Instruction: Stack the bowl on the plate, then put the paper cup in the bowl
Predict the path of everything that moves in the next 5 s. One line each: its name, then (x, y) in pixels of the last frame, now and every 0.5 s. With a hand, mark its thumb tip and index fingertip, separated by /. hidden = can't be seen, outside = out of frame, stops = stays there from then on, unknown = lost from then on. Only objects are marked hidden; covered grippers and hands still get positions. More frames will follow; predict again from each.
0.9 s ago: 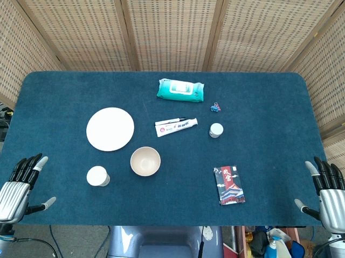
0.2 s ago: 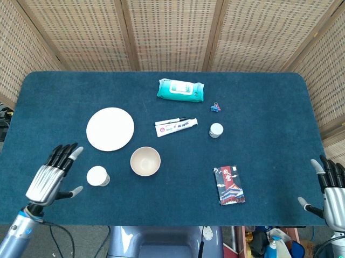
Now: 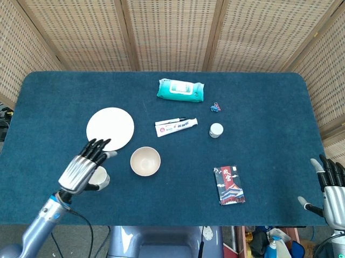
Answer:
beige bowl: (146, 161) (146, 161) (146, 161) (143, 153) (130, 137) (108, 121) (107, 123) (107, 126) stops
left robot hand: (107, 183)/(116, 153) (142, 182)/(148, 164) (142, 177)/(145, 166) (140, 168)/(141, 162) (131, 153)/(130, 150) (111, 136)/(109, 133) (109, 135)/(108, 133) (109, 138)/(110, 129) (104, 147)/(108, 123) (96, 166)/(102, 137) (86, 190)/(93, 170)
right robot hand: (299, 198)/(312, 160) (299, 197)/(312, 159) (299, 197)/(311, 159) (298, 197)/(310, 159) (298, 196)/(310, 158) (298, 193)/(309, 156) (298, 192)/(309, 155) (298, 192)/(310, 155) (297, 191)/(307, 154) (294, 191)/(304, 154) (292, 191)/(301, 154)

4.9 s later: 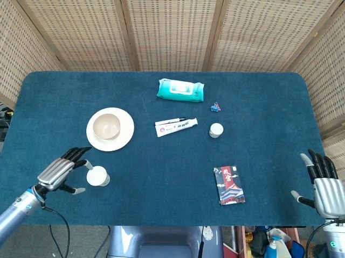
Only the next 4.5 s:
white paper cup: (98, 176) (98, 176) (98, 175) (97, 169) (96, 143) (100, 118) (103, 118) (104, 123) (106, 125) (106, 125)
left robot hand: (85, 189)/(92, 169) (89, 192)/(94, 175) (92, 186)/(94, 177) (92, 177)/(93, 174) (92, 153)/(92, 149) (99, 127)/(98, 124) (102, 127)/(101, 124) (104, 131)/(104, 121) (105, 138)/(102, 102) (70, 144)/(57, 104)

